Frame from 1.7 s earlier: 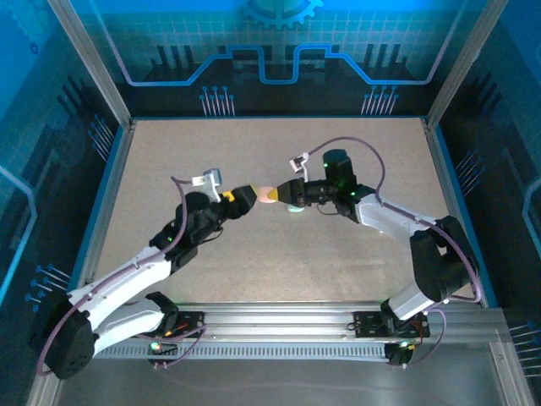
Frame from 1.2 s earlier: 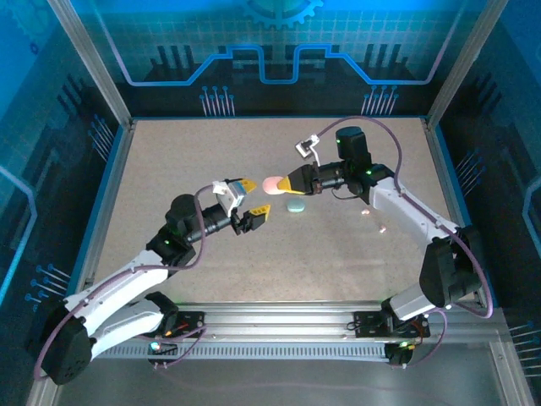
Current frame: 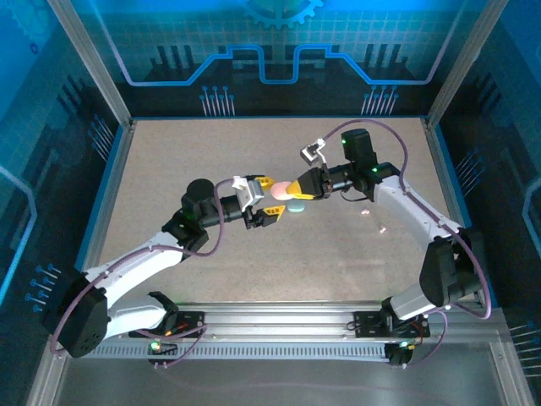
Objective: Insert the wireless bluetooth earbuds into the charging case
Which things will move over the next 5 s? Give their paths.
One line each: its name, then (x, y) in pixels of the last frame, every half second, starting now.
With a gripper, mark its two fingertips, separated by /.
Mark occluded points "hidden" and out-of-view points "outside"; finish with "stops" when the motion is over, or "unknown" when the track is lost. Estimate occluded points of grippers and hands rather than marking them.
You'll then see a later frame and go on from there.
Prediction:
robot's left gripper: (277, 185)/(284, 206) (280, 188)/(284, 200) (282, 194)/(286, 205) (282, 194)/(286, 205) (283, 197)/(286, 208) (282, 189)/(288, 208) (281, 184)/(287, 199) (282, 188)/(286, 200) (285, 195)/(289, 205) stops
robot's right gripper: (289, 191)/(289, 193) (287, 192)/(287, 194) (286, 190)/(287, 193) (286, 192)/(288, 195) (289, 197)/(289, 199) (288, 192)/(288, 195) (287, 186)/(286, 189) (288, 179)/(290, 186) (300, 199)/(308, 184) (296, 204)/(302, 187) (297, 201)/(303, 187)

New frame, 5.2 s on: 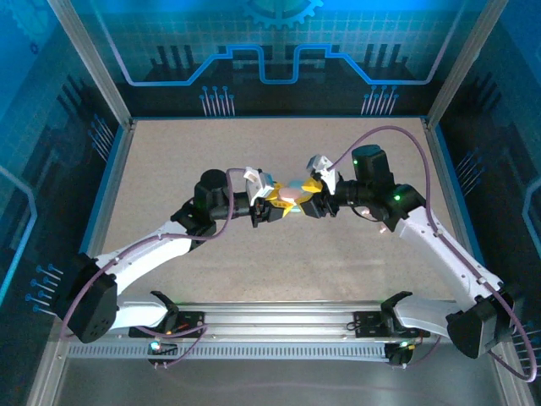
pink charging case: (290, 195) (289, 195) (288, 196) (288, 197) (288, 198) (288, 199) (288, 198) (288, 198) (288, 200) (287, 203) (287, 206)
robot's left gripper: (288, 194)/(291, 204) (287, 195)/(291, 206) (287, 197)/(290, 207) (287, 199)/(290, 209) (287, 200)/(290, 210) (286, 200)/(289, 210) (287, 199)/(291, 213) (288, 196)/(293, 213) (287, 199)/(292, 218) (285, 200)/(289, 222) (286, 204)/(289, 222)
robot's right gripper: (298, 201)/(304, 188) (299, 197)/(306, 185) (293, 202)/(297, 191) (289, 202)/(291, 193) (291, 201)/(292, 191) (290, 200)/(291, 194) (292, 192)/(293, 190) (293, 190)/(293, 188) (292, 192)/(292, 191) stops

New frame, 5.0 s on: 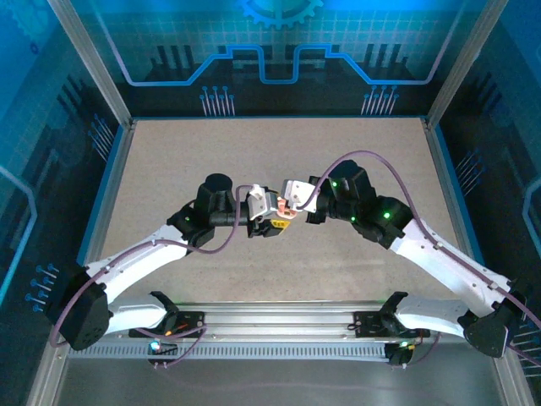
pink charging case: (287, 206) (287, 203) (288, 197) (288, 192) stops
robot's left gripper: (286, 204)/(289, 222) (287, 206)/(289, 219) (288, 202)/(291, 214) (288, 193)/(292, 204) stops
robot's right gripper: (291, 195)/(291, 194) (291, 197)/(292, 192) (292, 190)/(298, 176) (332, 159)/(345, 152) (367, 196)/(377, 202) (364, 209)/(375, 215) (361, 205)/(372, 212) (358, 205)/(370, 212) (356, 206)/(367, 213) (355, 202)/(365, 207) (356, 205)/(362, 207)

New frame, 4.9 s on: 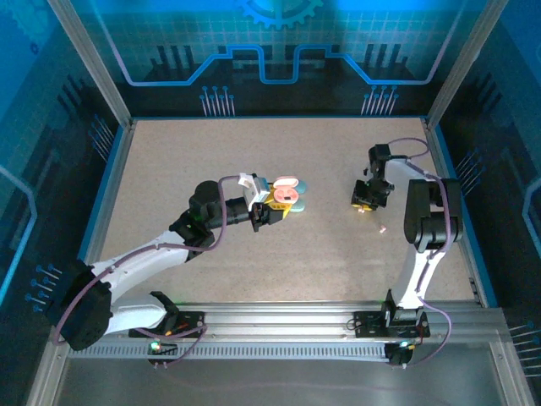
pink charging case: (286, 190) (285, 190) (285, 190) (280, 188) (275, 186) (274, 186) (274, 186) (275, 186) (277, 187) stops
pink earbud: (361, 210) (360, 211) (360, 211) (336, 198) (312, 185) (304, 181) (301, 180) (299, 179) (292, 183) (284, 187) (280, 189)
robot's left gripper: (286, 193)/(290, 203) (285, 193)/(289, 203) (285, 193)/(289, 204) (276, 189)/(281, 199) (273, 187)/(279, 197) (273, 188)/(279, 198) (273, 189)/(279, 199) (274, 188)/(280, 198) (278, 189)/(283, 199) stops
robot's right gripper: (355, 205)/(362, 207) (356, 206)/(362, 207) (357, 207)/(360, 208) (328, 172)/(330, 173) (307, 175)/(307, 178) (301, 176)/(302, 179) (300, 172)/(300, 177) (300, 172)/(301, 175) (291, 182)/(292, 184) (286, 184)/(288, 185) (285, 186)/(287, 186)

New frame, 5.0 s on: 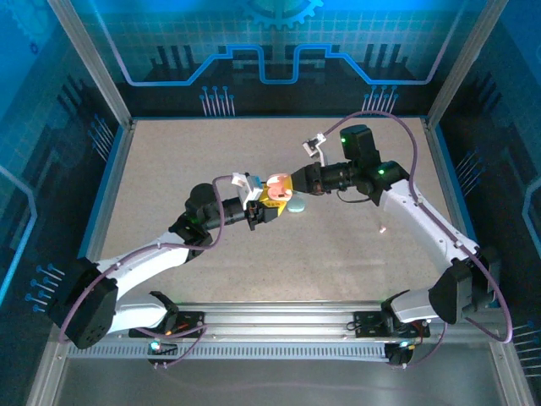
pink earbud: (382, 229) (382, 229) (382, 229) (382, 229) (382, 229) (382, 229) (382, 229) (380, 230) (377, 232) (374, 234) (371, 235)
robot's right gripper: (285, 186)/(287, 186) (284, 186)/(287, 186) (285, 187)/(289, 186) (302, 179)/(311, 176) (375, 204)/(387, 213) (381, 217)/(393, 225) (378, 218)/(388, 226) (375, 219)/(383, 225) (367, 221)/(375, 227) (371, 216)/(381, 223) (369, 223)/(378, 229)

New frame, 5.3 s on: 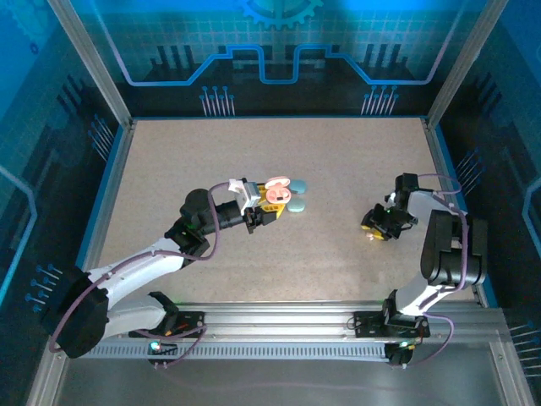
pink earbud: (369, 236) (365, 239) (362, 241) (362, 242) (361, 244) (359, 245) (358, 246) (353, 239) (327, 202) (309, 181) (303, 179)
robot's right gripper: (364, 227)/(372, 233) (354, 231)/(363, 237) (352, 224)/(363, 229) (351, 235)/(361, 241) (352, 238)/(362, 243) (353, 241)/(361, 244) (355, 243)/(360, 245) (353, 238)/(356, 240) (319, 182)/(321, 184) (307, 175)/(307, 178) (296, 174)/(297, 175)

